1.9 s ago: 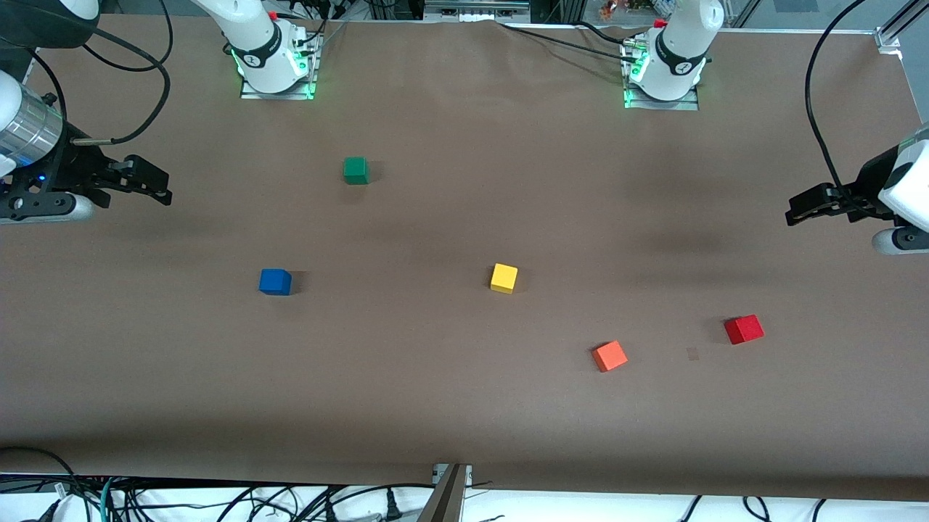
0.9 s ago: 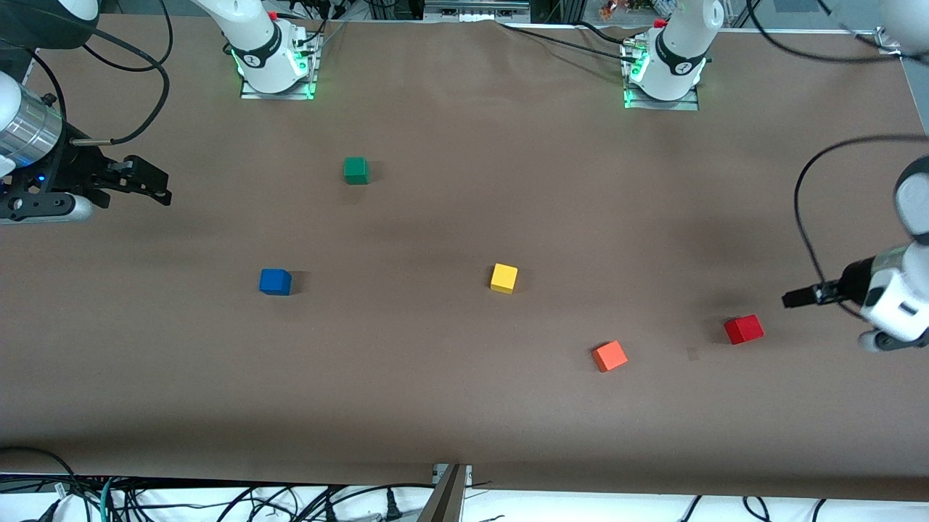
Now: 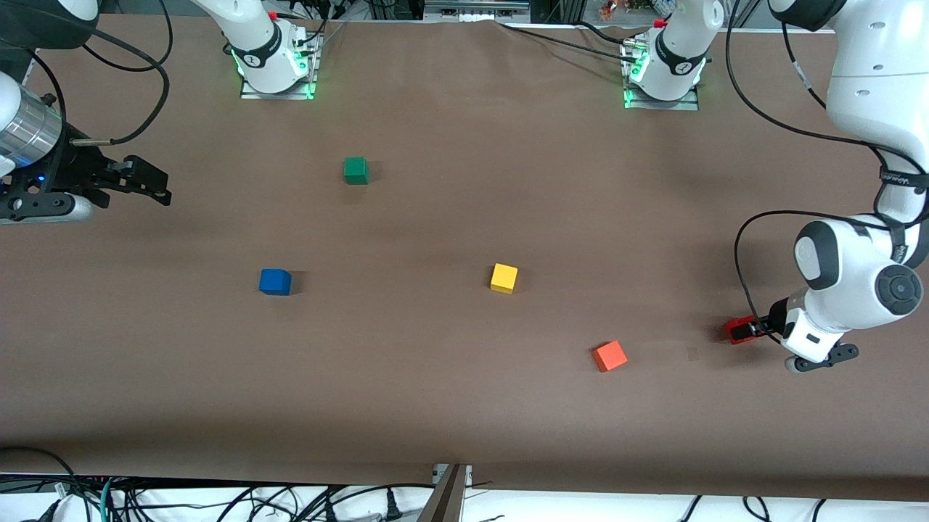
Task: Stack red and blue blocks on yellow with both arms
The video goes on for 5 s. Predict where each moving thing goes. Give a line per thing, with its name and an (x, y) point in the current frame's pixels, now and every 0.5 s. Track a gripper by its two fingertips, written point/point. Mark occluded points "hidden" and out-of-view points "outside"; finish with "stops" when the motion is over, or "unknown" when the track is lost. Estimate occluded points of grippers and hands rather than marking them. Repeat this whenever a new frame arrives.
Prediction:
red block: (743, 329) (738, 328) (672, 317) (606, 306) hidden hidden (508, 280) stops
blue block: (274, 281) (274, 281) (274, 281) (274, 281) (274, 281) (274, 281) (274, 281) (279, 280) (287, 279) (296, 277) (330, 274)
robot's left gripper: (733, 335)/(769, 325) (728, 334)/(755, 326) (721, 337)/(743, 332) (622, 319)/(648, 322) (519, 274)/(543, 283) (506, 271)/(528, 281) (497, 273)/(519, 283) (497, 275)/(519, 284) (499, 276)/(520, 284) (497, 275)/(522, 284) (502, 273)/(545, 284)
robot's right gripper: (110, 202)/(166, 200) (110, 202)/(166, 200) (109, 202)/(166, 201) (127, 219)/(181, 218) (170, 248)/(218, 246) (233, 287)/(274, 286) (252, 286)/(289, 286) (260, 283)/(282, 283) (251, 283)/(275, 283) (281, 280)/(306, 281) (295, 278)/(319, 280)

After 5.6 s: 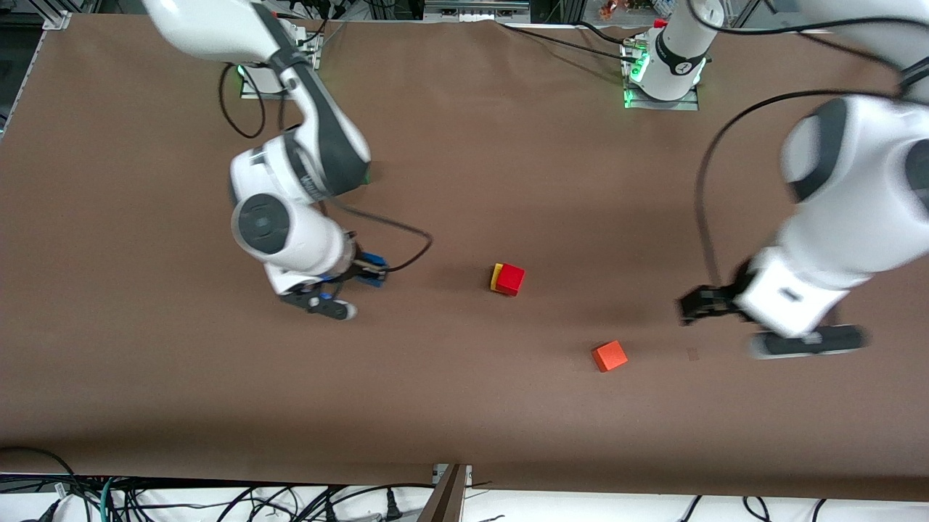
blue block: (370, 270) (452, 267) (509, 263) stops
robot's left gripper: (685, 318)/(740, 314) (759, 287)/(814, 276) (792, 236)/(848, 228) (777, 221)/(830, 213) stops
robot's right gripper: (354, 268)/(378, 276) (438, 262)/(462, 270) (499, 256)/(521, 264) (502, 261)/(524, 269) (501, 260)/(524, 268) (501, 259)/(524, 267) (500, 261)/(522, 269) (497, 264)/(519, 272) (496, 263)/(520, 272) (484, 259)/(523, 274) (432, 255)/(476, 270)

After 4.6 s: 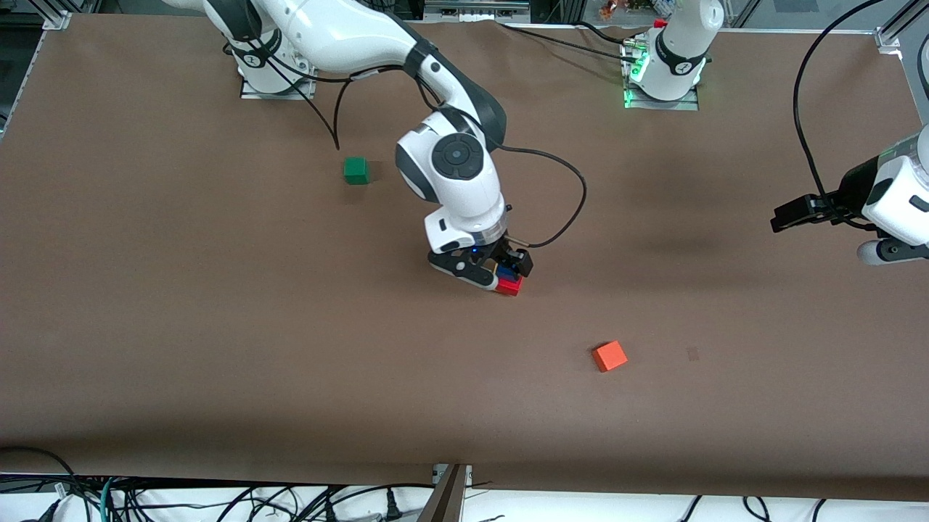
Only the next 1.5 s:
robot's right gripper: (478, 261)/(516, 277) (394, 252)/(440, 267) (230, 213)/(284, 218) (140, 146)/(194, 148)

